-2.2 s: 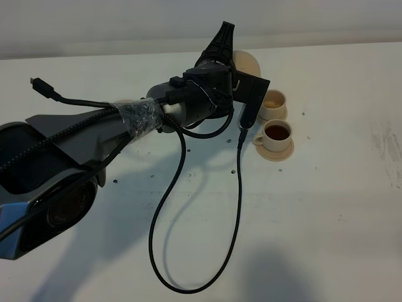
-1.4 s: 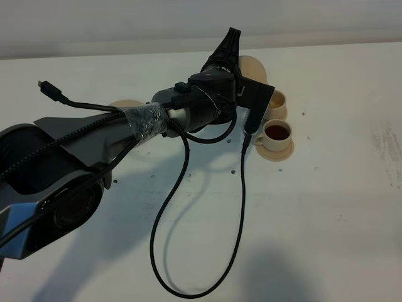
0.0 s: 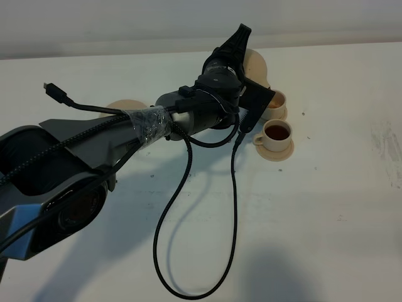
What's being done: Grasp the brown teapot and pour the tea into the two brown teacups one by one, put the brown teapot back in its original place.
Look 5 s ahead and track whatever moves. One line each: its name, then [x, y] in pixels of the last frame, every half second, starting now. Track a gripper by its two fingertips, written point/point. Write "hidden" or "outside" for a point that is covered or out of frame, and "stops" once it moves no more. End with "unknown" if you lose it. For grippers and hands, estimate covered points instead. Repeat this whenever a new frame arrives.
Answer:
brown teapot: [245, 71] [243, 74] [247, 71] [249, 69] [251, 67] [252, 64] [253, 64] [252, 66] stops
black robot gripper: [224, 61]/[220, 70] [224, 62]/[219, 70] [228, 57]/[223, 65] [231, 53]/[225, 61] [233, 50]/[226, 57] [235, 47]/[228, 53] [237, 45]/[229, 52] [236, 47]/[229, 53] stops

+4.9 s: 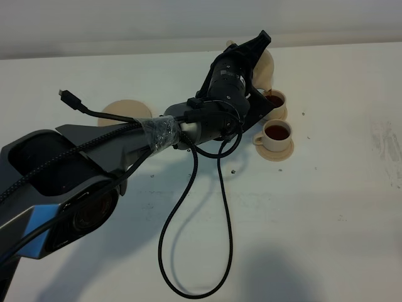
brown teapot: [251, 67] [251, 69] [251, 72] [246, 66] [209, 57] [152, 70] [123, 87] [120, 103] [120, 107] stops
black robot gripper: [236, 48]/[229, 55] [234, 53]/[227, 60] [231, 58]/[225, 65] [219, 64]/[220, 72] [181, 64]/[188, 70] [128, 86]/[137, 89] [101, 107]/[110, 108] [103, 123]/[112, 125] [106, 127]/[115, 129] stops

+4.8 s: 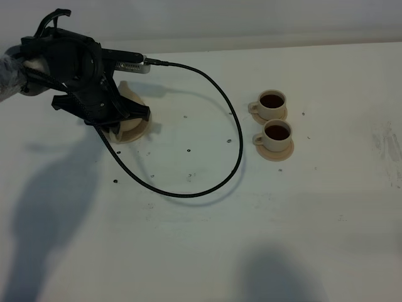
black robot gripper: [109, 131]/[118, 133] [103, 128]/[112, 130] [106, 131]/[116, 133] [103, 129]/[114, 133] [100, 127]/[113, 132] [74, 159]/[92, 164] [29, 228]/[58, 230] [3, 267]/[39, 267] outside outside outside

